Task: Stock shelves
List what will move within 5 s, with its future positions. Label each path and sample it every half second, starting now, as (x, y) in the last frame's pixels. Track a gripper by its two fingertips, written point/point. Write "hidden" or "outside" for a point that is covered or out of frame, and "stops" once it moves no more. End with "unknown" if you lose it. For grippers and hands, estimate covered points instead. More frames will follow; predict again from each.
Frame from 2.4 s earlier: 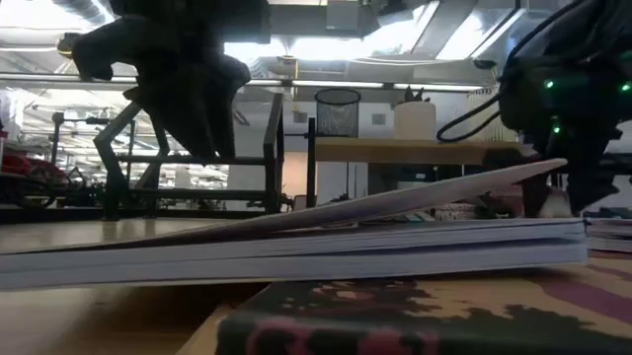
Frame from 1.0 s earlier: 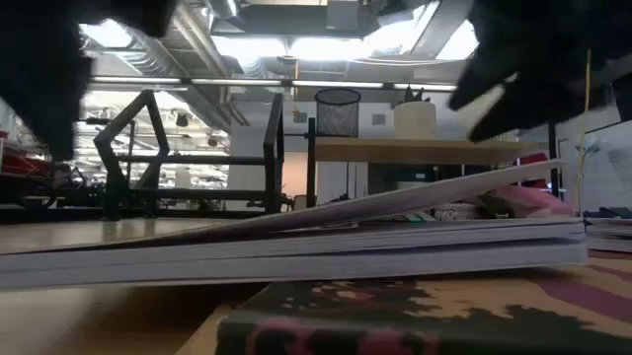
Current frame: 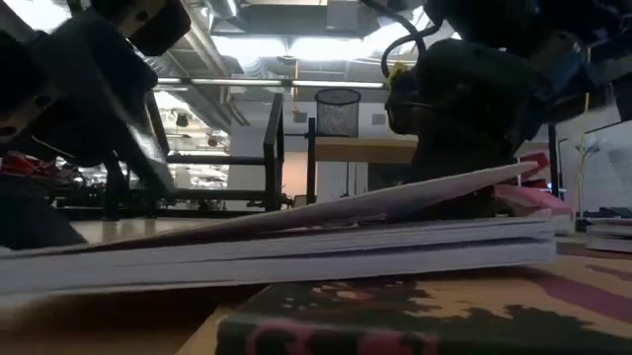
orange and teal paperback book: (252, 243) (227, 192) (153, 214) (137, 226) (118, 238) (109, 245) (118, 235) (180, 99) (203, 84) (172, 115) (167, 122)
orange and maroon hardcover book: (494, 292) (494, 292) (494, 292) (499, 292) (505, 292) stops
left gripper: (91, 247)/(172, 194) (204, 239)/(223, 154) (202, 239)/(220, 205) (186, 240)/(202, 206) (151, 242)/(166, 207) (85, 236)/(101, 204) (64, 212)/(85, 183) (152, 67)/(167, 55) (189, 56)/(199, 52) (164, 101)/(175, 97) (156, 108)/(167, 105)

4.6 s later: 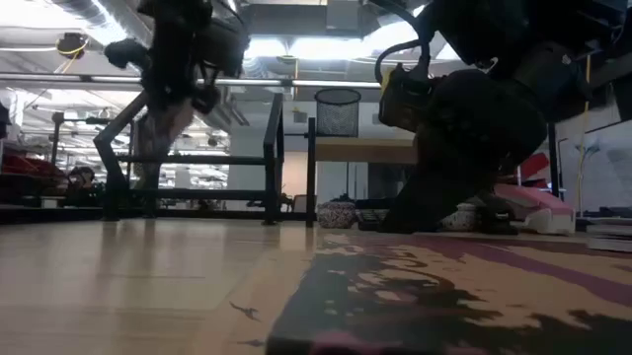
orange and teal paperback book: (164, 122) (168, 122) (168, 126) (164, 135) (160, 140) (157, 138) stops
left gripper: (156, 110)/(168, 106) (156, 107)/(167, 105) (154, 111)/(164, 109) (151, 126)/(160, 124) (145, 133)/(157, 131) (138, 127)/(158, 128) (129, 116)/(159, 120) (142, 90)/(165, 92) (152, 71)/(173, 71) (190, 91)/(204, 78) (226, 148)/(246, 123)
right gripper: (379, 232)/(403, 234) (379, 232)/(403, 234) (379, 232)/(403, 234) (379, 232)/(403, 234) (379, 232)/(403, 234) (379, 232)/(403, 234) (379, 232)/(403, 234) (379, 232)/(403, 234) (381, 212)/(402, 215) (390, 133)/(399, 142) outside

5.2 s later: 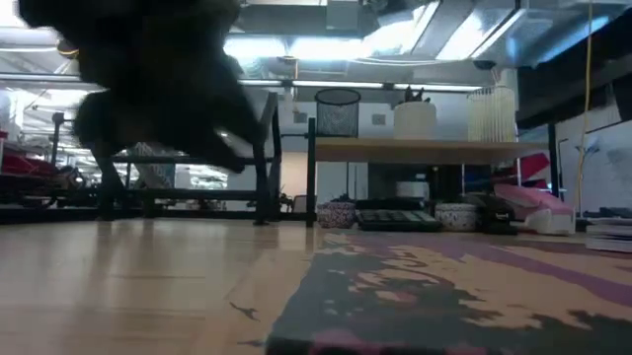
blue paperback book: (622, 231) (557, 224) (434, 218) (420, 217) (403, 217) (372, 215) (333, 213) (294, 210) (263, 208) (263, 208) (295, 209)
orange and maroon hardcover book: (509, 292) (460, 275) (395, 268) (395, 268) (395, 268) (394, 269) (392, 271) (389, 273) stops
orange and dark green hardcover book: (425, 316) (393, 311) (331, 306) (331, 306) (330, 306) stops
maroon and black hardcover book: hidden hidden (553, 230) (523, 227) (506, 226) (478, 226) (450, 230) (422, 233) (400, 236) stops
left gripper: (240, 171)/(263, 141) (159, 256)/(187, 222) (223, 228)/(248, 201) (219, 233)/(243, 221) (221, 221)/(244, 203) (226, 202)/(247, 167) (188, 200)/(212, 168) (150, 199)/(176, 169) (117, 204)/(149, 173) (100, 241)/(155, 189) (172, 223)/(234, 189)
right gripper: outside outside (517, 217)/(612, 202) outside outside outside outside outside outside (579, 135)/(628, 163) (590, 135)/(630, 162)

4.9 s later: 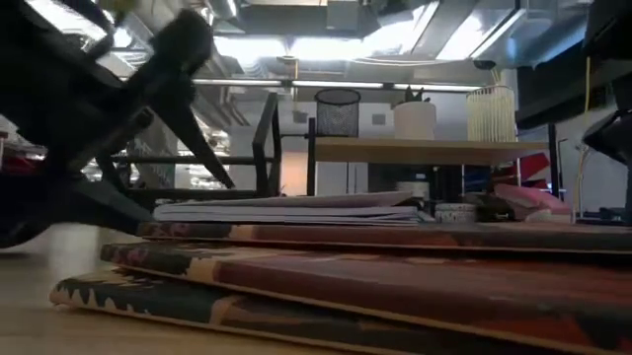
blue paperback book: (290, 209) (313, 208) (278, 198) (280, 65) (235, 30) (199, 68) (173, 113) (166, 132) (164, 137) (168, 134) (175, 129)
left gripper: (163, 225)/(232, 187) (210, 215)/(241, 193) (229, 204)/(246, 195) (248, 52)/(261, 46) (213, 16)/(224, 11) (179, 48)/(190, 43) (162, 92)/(171, 86) (152, 113)/(163, 108) (147, 118)/(160, 115) (150, 109)/(163, 106) (156, 95)/(168, 91)
right gripper: (585, 140)/(630, 170) (611, 115)/(630, 133) (611, 118)/(630, 135) (610, 120)/(630, 136) (608, 120)/(630, 137) (606, 118)/(630, 137) (606, 118)/(630, 137) (599, 120)/(624, 167) (596, 119)/(624, 184) stops

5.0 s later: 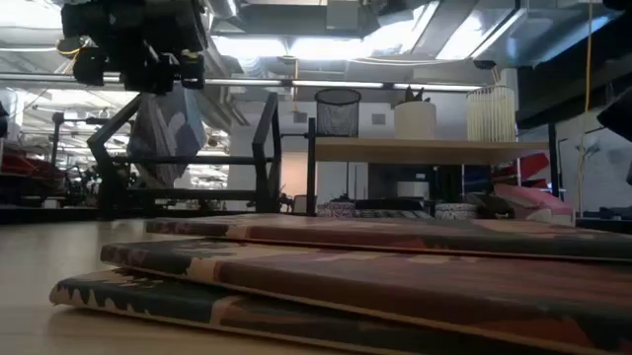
blue paperback book: (175, 129) (174, 133) (172, 135) (170, 137) (161, 138) (161, 138) (169, 139) (178, 141) (181, 142) (181, 141) (180, 132)
left gripper: (156, 95)/(168, 91) (156, 90)/(169, 88) (156, 96)/(170, 93) (156, 107)/(170, 104) (176, 81)/(190, 83) (124, 88)/(140, 87) (128, 104)/(148, 102) (143, 107)/(162, 105) (158, 109)/(173, 107) (161, 113)/(177, 115) (170, 111)/(180, 111)
right gripper: (597, 118)/(627, 181) (595, 120)/(621, 183) (591, 121)/(614, 184) (586, 122)/(607, 185) (586, 122)/(607, 185) (575, 113)/(590, 181) (571, 111)/(585, 181) (569, 109)/(582, 179) (568, 108)/(579, 179) stops

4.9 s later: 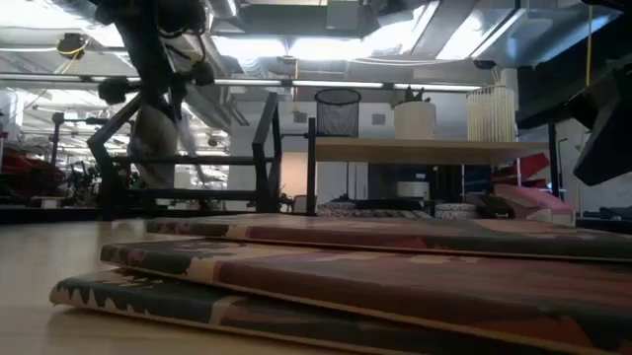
blue paperback book: (180, 138) (181, 107) (168, 129) (168, 133) (168, 136) (168, 134) (167, 127) (166, 126) (167, 132) (165, 128) (164, 121)
left gripper: (170, 118)/(180, 118) (170, 84)/(179, 83) (161, 106)/(171, 101) (161, 105)/(173, 103) (161, 105)/(175, 106) (160, 107)/(172, 106) (159, 102)/(168, 100) (154, 103)/(164, 99) (153, 110)/(164, 106) (153, 102)/(164, 98) (152, 91)/(163, 87)
right gripper: (568, 106)/(578, 177) (568, 106)/(577, 177) (568, 106)/(577, 177) (569, 107)/(579, 175) (571, 108)/(581, 173) (569, 106)/(576, 169) (562, 108)/(570, 167) (556, 110)/(564, 168) (564, 110)/(568, 168) stops

